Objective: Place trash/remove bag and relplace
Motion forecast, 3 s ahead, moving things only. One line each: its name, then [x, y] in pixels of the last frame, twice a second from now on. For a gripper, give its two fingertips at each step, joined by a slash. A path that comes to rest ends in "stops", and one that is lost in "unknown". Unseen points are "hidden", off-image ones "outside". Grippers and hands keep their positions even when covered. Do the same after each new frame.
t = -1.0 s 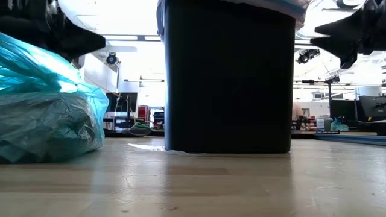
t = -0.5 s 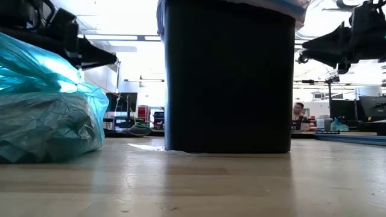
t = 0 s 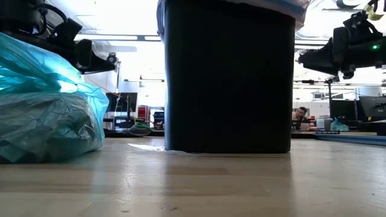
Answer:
left gripper: [115, 66]/[114, 69] [111, 85]/[109, 87] [110, 89]/[109, 91] stops

